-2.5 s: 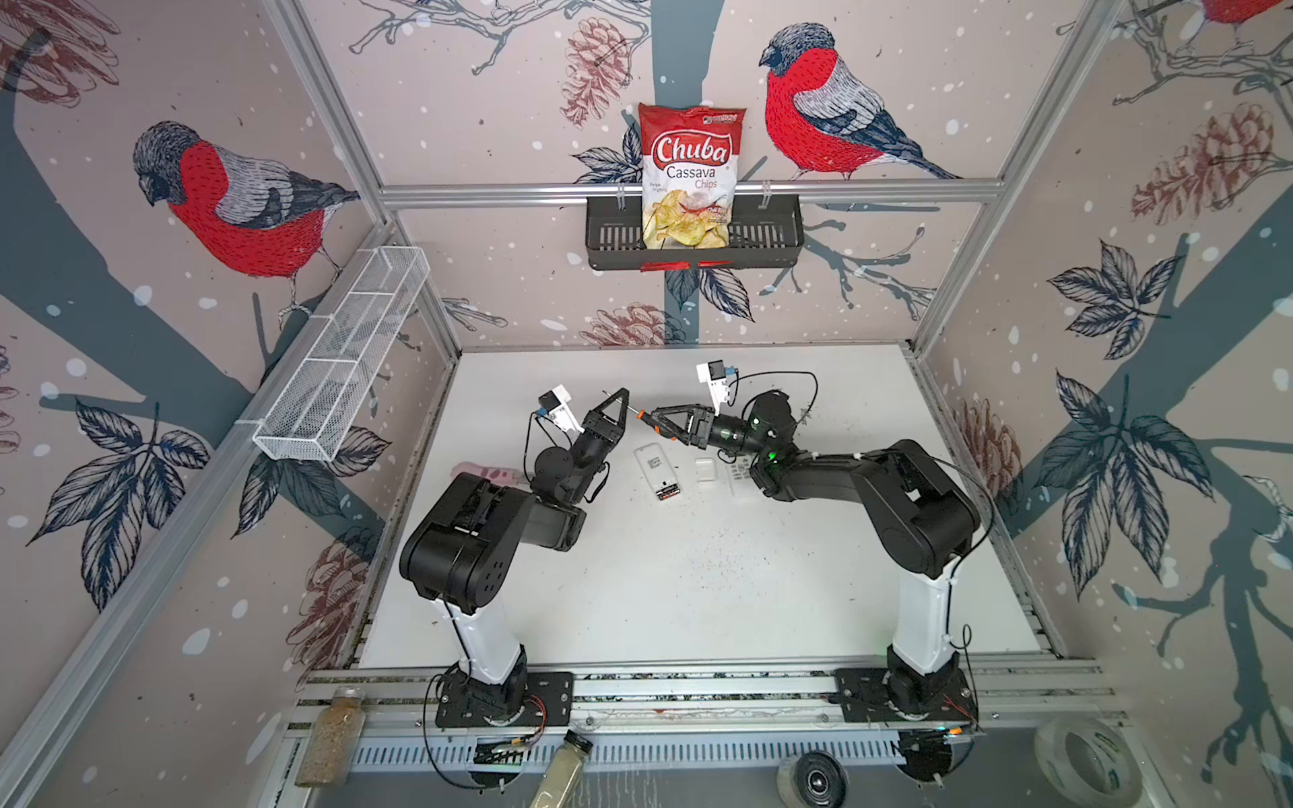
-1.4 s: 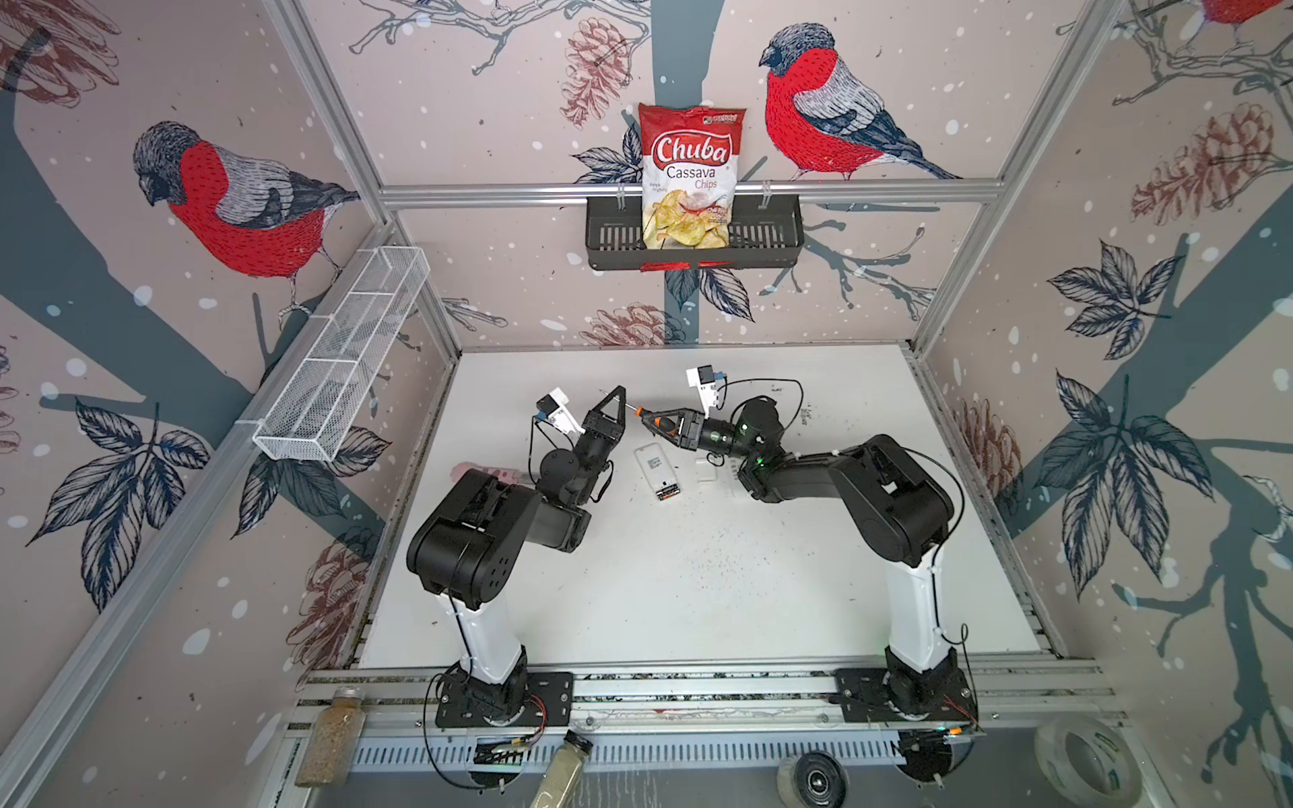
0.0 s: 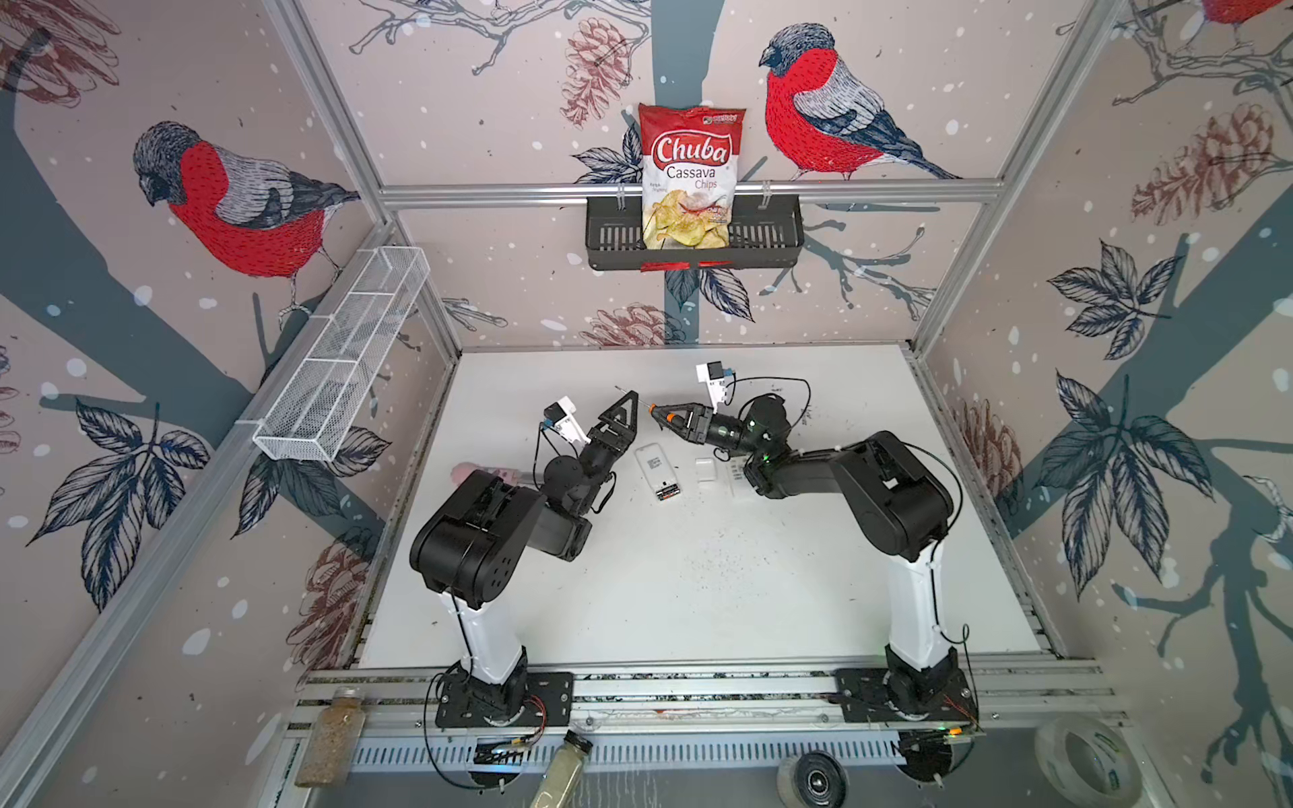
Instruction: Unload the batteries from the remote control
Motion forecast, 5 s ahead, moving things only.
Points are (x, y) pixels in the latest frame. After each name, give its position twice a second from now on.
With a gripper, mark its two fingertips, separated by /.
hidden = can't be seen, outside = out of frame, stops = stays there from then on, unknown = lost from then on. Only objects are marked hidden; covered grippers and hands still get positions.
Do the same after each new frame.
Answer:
orange and black screwdriver: (651, 410) (680, 422) (700, 450) (703, 472) (700, 489) (699, 494) (698, 496) (694, 494) (691, 496) (695, 501) (698, 504)
robot's left gripper: (623, 408)/(634, 394) (592, 422)/(604, 406) (593, 414)/(614, 395) (623, 428)/(659, 418) (634, 439)/(662, 435) (640, 447)/(661, 445) stops
robot's right gripper: (653, 411)/(653, 411) (683, 422)/(686, 422) (699, 453)/(702, 452) (700, 481)/(707, 480) (695, 498)/(702, 495) (692, 500)/(699, 497) (691, 500)/(699, 497) (688, 498)/(696, 495) (685, 497)/(693, 495) (687, 505)/(696, 503) (695, 507)/(703, 504)

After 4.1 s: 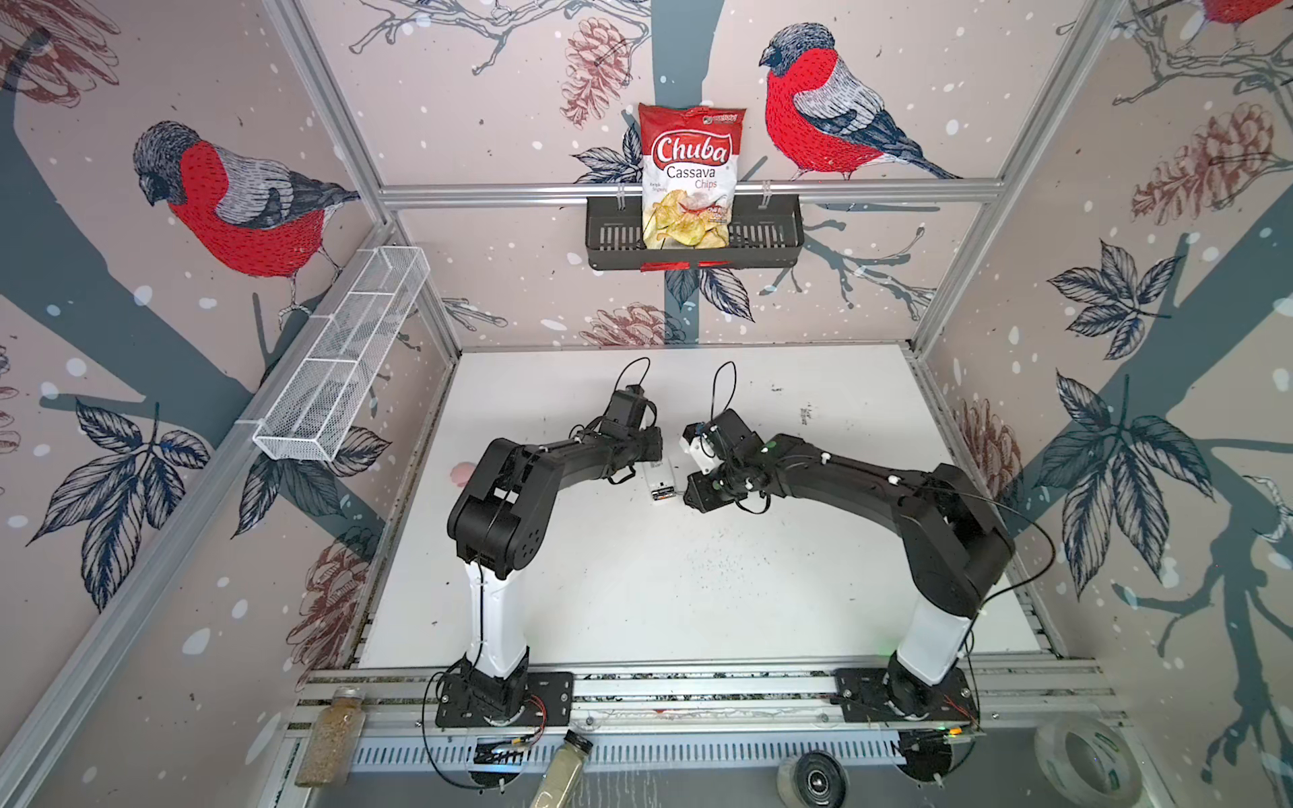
orange and black screwdriver: (691, 497) (696, 502) (697, 503) (695, 499) (694, 497) (697, 483) (708, 469) (723, 465) (722, 484) stops
robot's left gripper: (647, 444)/(663, 444) (648, 444)/(663, 444) (649, 444)/(663, 444) (649, 444)/(664, 443) (653, 442)/(667, 441) (656, 442)/(669, 442) (629, 458)/(669, 453) (629, 463)/(656, 459) (637, 464)/(648, 463) stops
robot's right gripper: (686, 501)/(694, 499) (688, 504)/(696, 501) (693, 507)/(702, 504) (689, 501)/(697, 498) (689, 505)/(697, 504) (689, 492)/(696, 492) (703, 474)/(710, 474) (716, 469)/(723, 469) (719, 495)/(727, 495) stops

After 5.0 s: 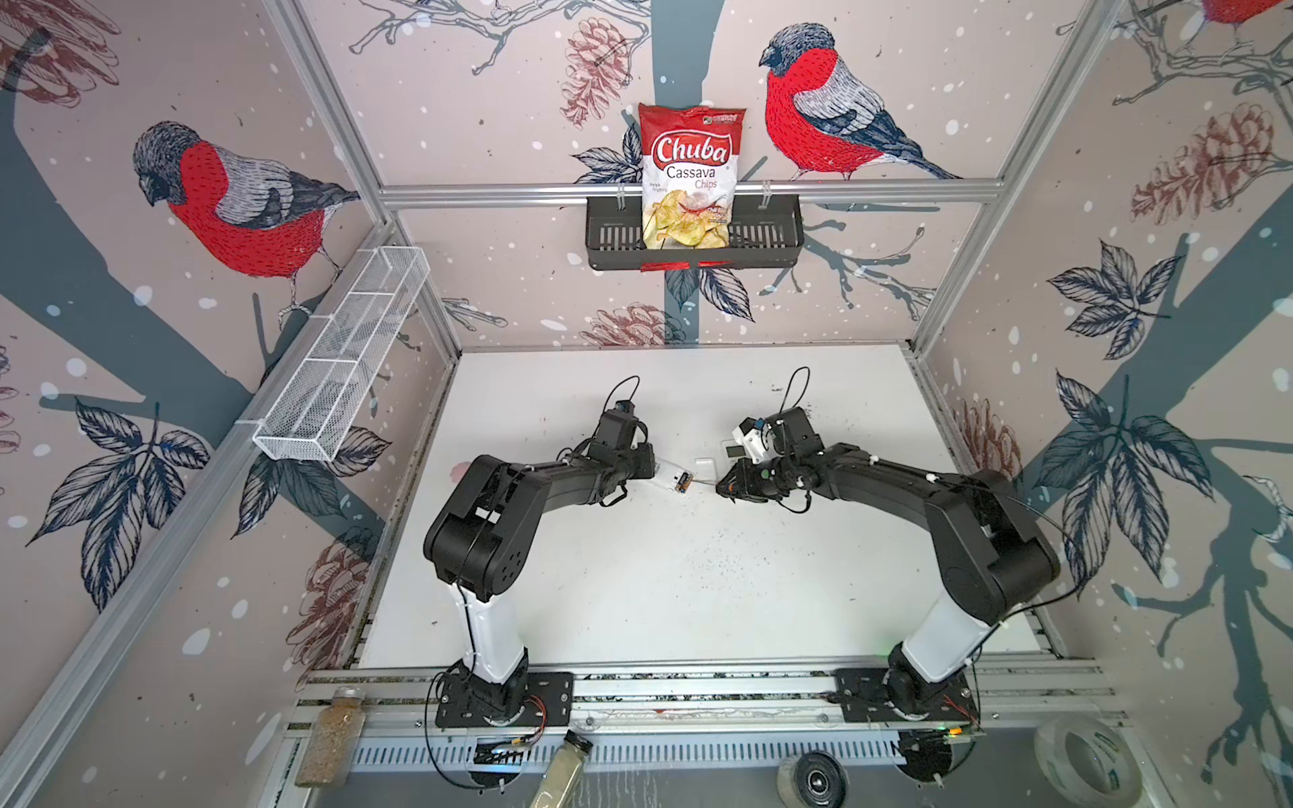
small black battery: (685, 485) (685, 485) (682, 482) (661, 490) (638, 518) (628, 534) stops

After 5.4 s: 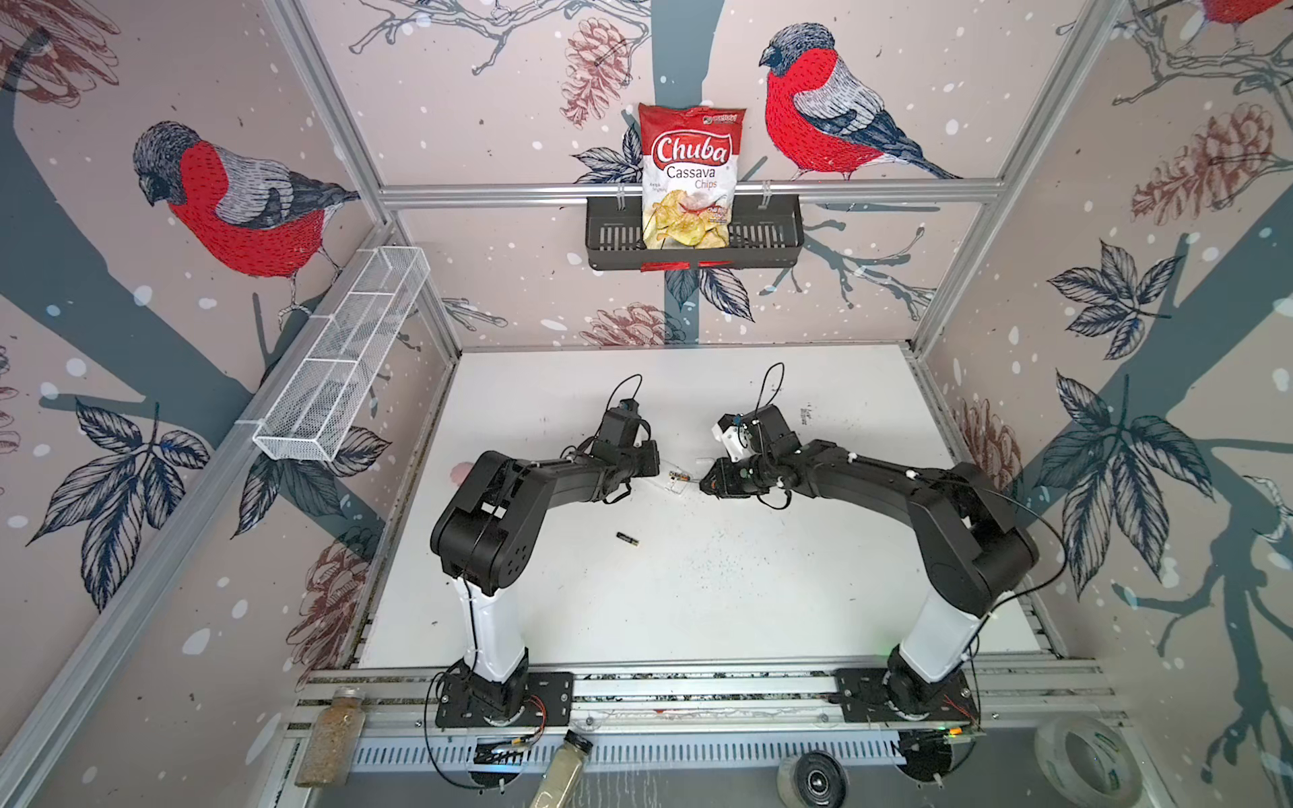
orange and black screwdriver: (707, 483) (712, 475) (747, 465) (786, 467) (785, 482) (776, 485) stops
robot's left gripper: (651, 456)/(656, 456) (651, 457)/(656, 456) (639, 451)/(663, 450) (656, 447)/(689, 448) (658, 449)/(693, 452) (665, 447)/(709, 453) (702, 444)/(743, 450) (713, 448)/(746, 450) (721, 450)/(755, 454) stops
robot's right gripper: (700, 486)/(708, 486) (704, 476)/(712, 477) (723, 460)/(731, 461) (780, 468)/(789, 470) (779, 483)/(793, 485) (771, 480)/(795, 484) (787, 464)/(824, 475) stops

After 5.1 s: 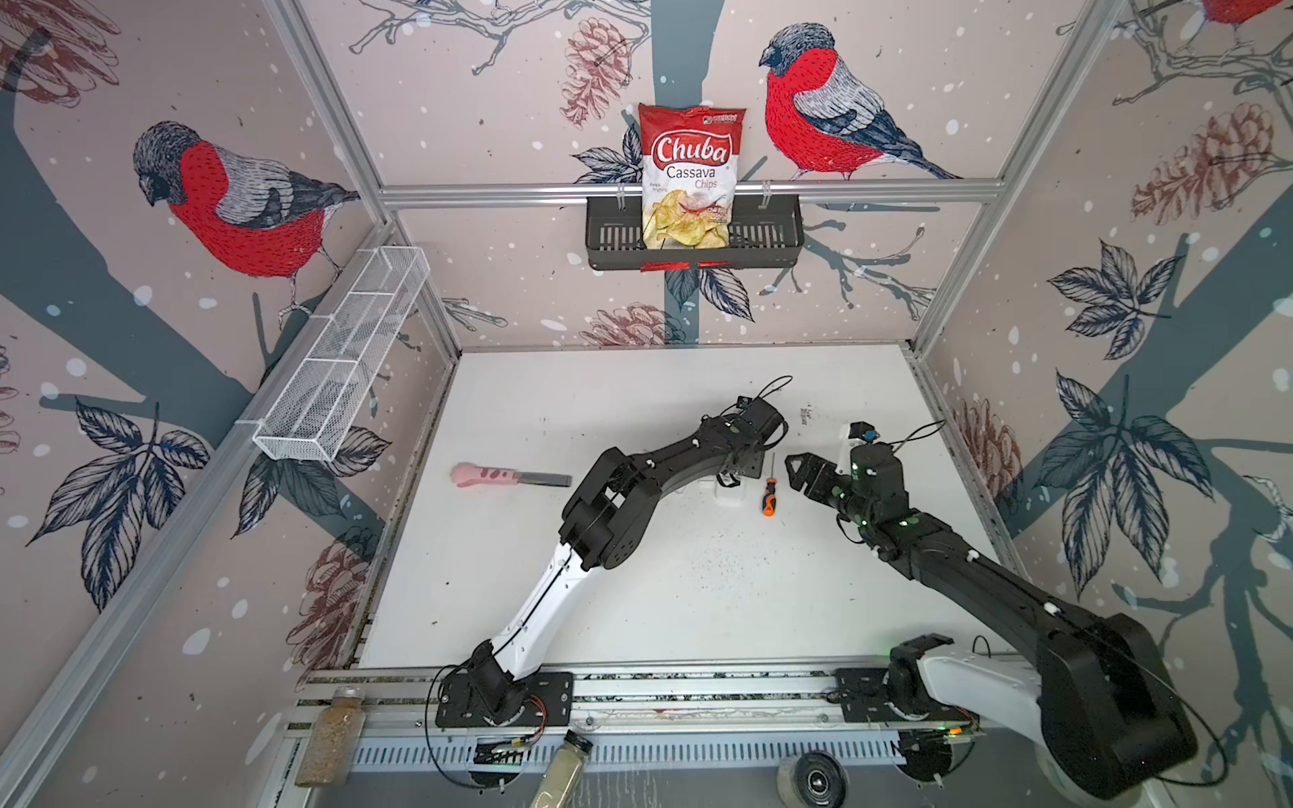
white remote with display: (731, 471) (731, 473) (731, 473) (720, 450) (706, 428) (707, 405) stops
robot's left gripper: (721, 455)/(751, 462) (723, 456)/(750, 464) (726, 453)/(749, 460) (722, 434)/(747, 440) (705, 412)/(726, 410) (712, 388)/(721, 382) (715, 377)/(719, 371) stops
robot's right gripper: (788, 459)/(822, 473) (787, 460)/(821, 474) (788, 459)/(821, 472) (802, 446)/(833, 459) (784, 432)/(805, 440) (747, 414)/(759, 415) (724, 401)/(735, 401) (708, 397)/(716, 397) stops

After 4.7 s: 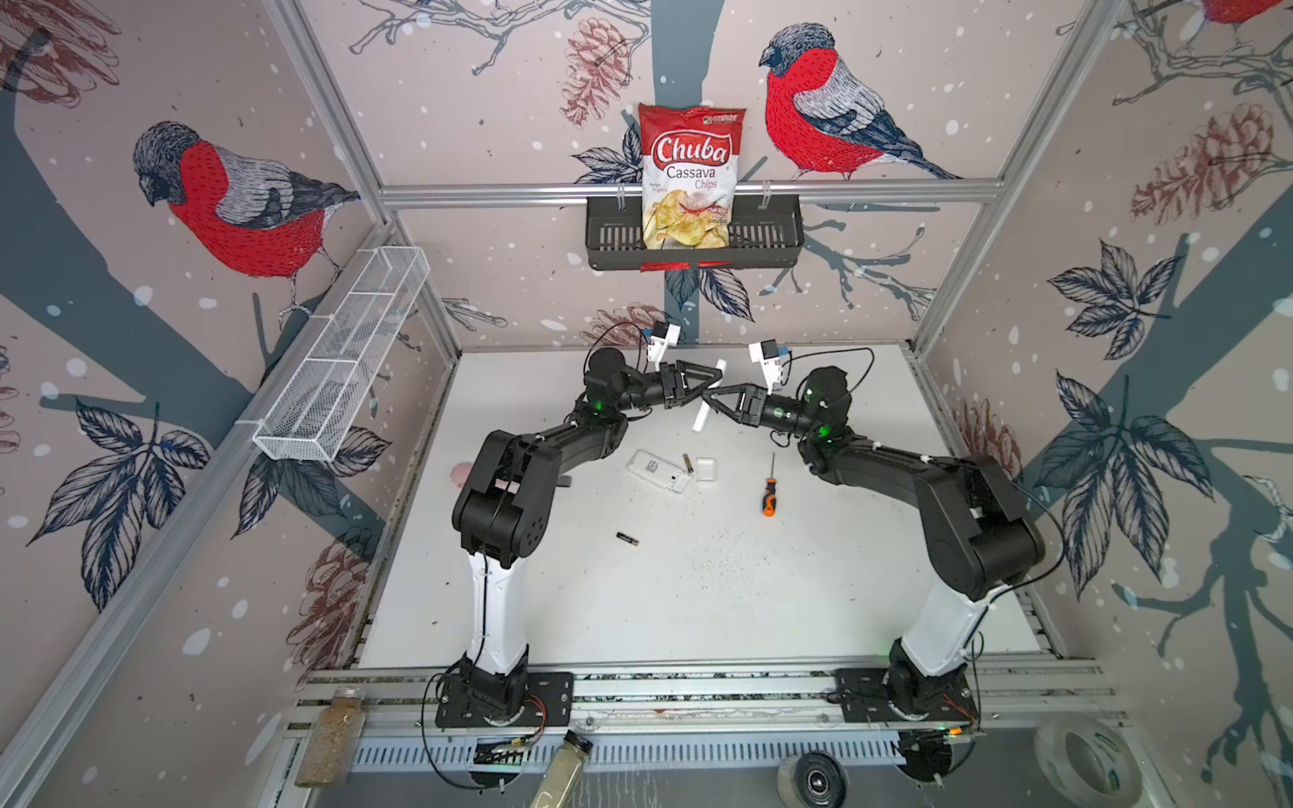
robot's left gripper: (718, 380)/(721, 374) (718, 379)/(721, 373) (718, 382)/(723, 373) (679, 371)/(695, 362) (649, 425)/(679, 424) (667, 436)/(691, 436) (692, 431)/(716, 433) (707, 424)/(722, 424) (711, 419)/(721, 420) (711, 424)/(722, 425) (711, 433)/(720, 434)
robot's right gripper: (703, 394)/(708, 395) (705, 393)/(707, 395) (706, 394)/(708, 396) (706, 392)/(711, 396) (721, 383)/(736, 394) (716, 394)/(735, 405) stops

